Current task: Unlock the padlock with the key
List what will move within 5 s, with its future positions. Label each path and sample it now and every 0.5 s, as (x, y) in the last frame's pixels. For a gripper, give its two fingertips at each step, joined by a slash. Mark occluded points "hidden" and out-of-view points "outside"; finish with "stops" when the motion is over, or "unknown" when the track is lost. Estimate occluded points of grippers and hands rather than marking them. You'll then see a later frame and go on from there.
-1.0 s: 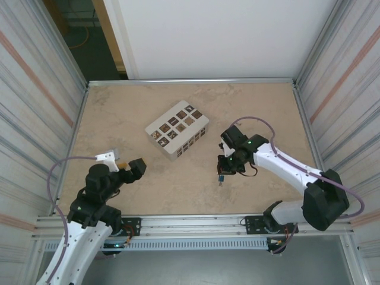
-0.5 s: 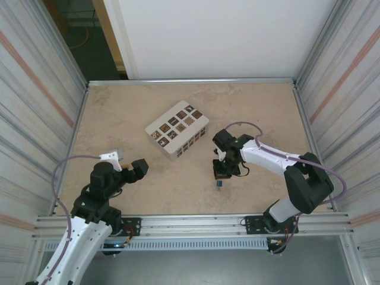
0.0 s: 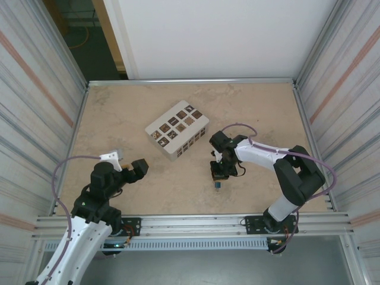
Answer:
robot's left gripper: (130, 166)/(146, 161) (130, 166)/(146, 161) (130, 167)/(146, 162) (130, 166)/(146, 161) (122, 161)/(139, 154) (109, 144)/(131, 139) (106, 141)/(128, 138) (107, 145)/(129, 142) (107, 143)/(128, 140) (113, 138)/(134, 138) (118, 133)/(137, 135)
robot's right gripper: (216, 179)/(216, 179) (215, 180)/(216, 180) (215, 177)/(220, 176) (216, 167)/(227, 166) (231, 154)/(246, 156) (251, 145)/(272, 147) (260, 144)/(280, 147) (255, 136)/(275, 138) (253, 130)/(271, 131) stops

